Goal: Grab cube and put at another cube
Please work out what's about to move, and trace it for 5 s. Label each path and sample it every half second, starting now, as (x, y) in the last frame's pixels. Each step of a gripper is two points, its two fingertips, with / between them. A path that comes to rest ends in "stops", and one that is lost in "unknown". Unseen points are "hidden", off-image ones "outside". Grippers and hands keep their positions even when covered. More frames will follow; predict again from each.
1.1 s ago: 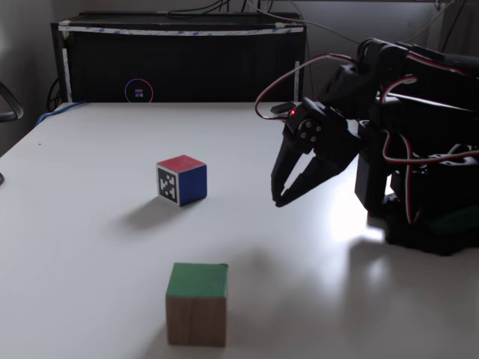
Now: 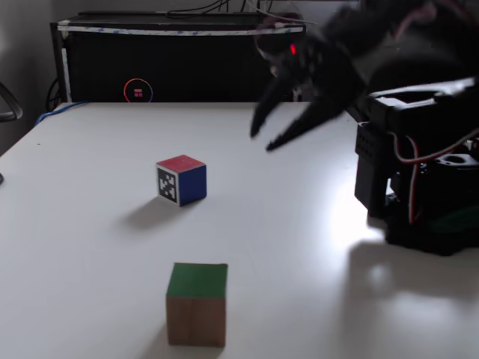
wooden cube with green top: (197, 304) (197, 304) (197, 304) (197, 304) (196, 302) (194, 301) (192, 299) (180, 228) (164, 103) (196, 98) (196, 106)
black robot gripper: (252, 137)/(268, 150) (190, 155)/(258, 179) (161, 212)/(267, 235) (137, 252)/(252, 273) (140, 271)/(242, 287) (149, 286)/(234, 296) (158, 301)/(225, 304) (146, 224)/(211, 232) (138, 99)/(189, 111) (174, 94)/(217, 105) (174, 101)/(215, 112)

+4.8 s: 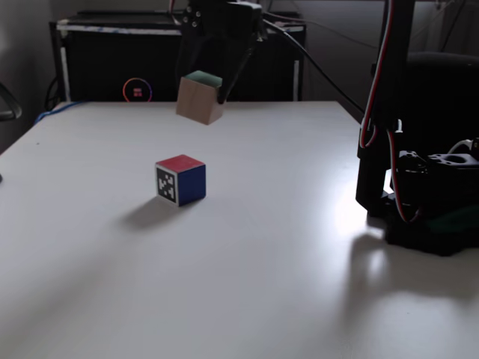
wooden cube with green top: (201, 97) (188, 120) (178, 134) (180, 142) stops
black robot gripper: (180, 93)/(221, 103) (166, 114)/(206, 126) (155, 126)/(195, 138) (156, 135)/(196, 146) (156, 135)/(196, 146) (162, 123)/(200, 133) (197, 66)/(217, 77) (230, 59)/(236, 69) (256, 125)/(259, 131) (269, 181)/(273, 187) (275, 203)/(279, 209)

